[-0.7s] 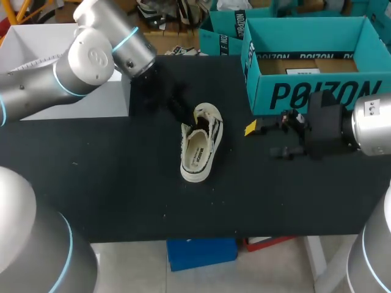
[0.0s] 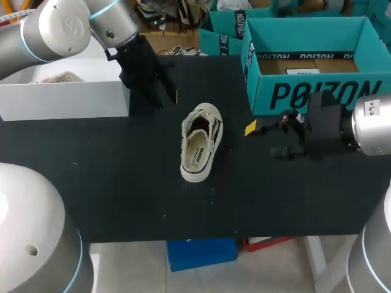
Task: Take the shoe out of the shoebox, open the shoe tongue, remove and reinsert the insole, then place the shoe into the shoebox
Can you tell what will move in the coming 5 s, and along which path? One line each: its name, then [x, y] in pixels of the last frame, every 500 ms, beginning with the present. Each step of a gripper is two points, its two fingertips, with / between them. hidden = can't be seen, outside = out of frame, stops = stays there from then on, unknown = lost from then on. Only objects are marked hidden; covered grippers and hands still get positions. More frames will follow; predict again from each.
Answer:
black and cream sneaker: [202, 143] [202, 143] [202, 143] [202, 143] [202, 143] [202, 143] [202, 143] [200, 136] [199, 126] [194, 105] [165, 63]
robot's left gripper: [176, 103]/[164, 107] [173, 102]/[159, 106] [181, 112]/[163, 113] [189, 123]/[171, 123] [191, 130]/[175, 129] [190, 138]/[175, 137] [192, 142]/[179, 140] [190, 142]/[186, 142] [188, 135]/[186, 135] [184, 103]/[183, 103] [156, 57]/[155, 58]

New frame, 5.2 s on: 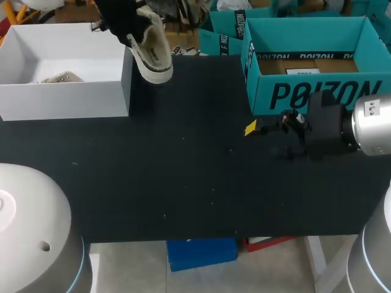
black and cream sneaker: [149, 46] [93, 36] [85, 35] [77, 34] [66, 32] [56, 32] [57, 36] [66, 52] [70, 64] [71, 68] [71, 68]
robot's left gripper: [131, 42]/[129, 43] [76, 40]/[75, 41] [61, 38]/[61, 40] [63, 39]/[62, 41] [63, 40]/[62, 41] [46, 36]/[46, 38] [58, 43]/[58, 44] [69, 59]/[68, 60] [73, 68]/[73, 69] [74, 68]/[74, 75] [68, 40]/[67, 57]

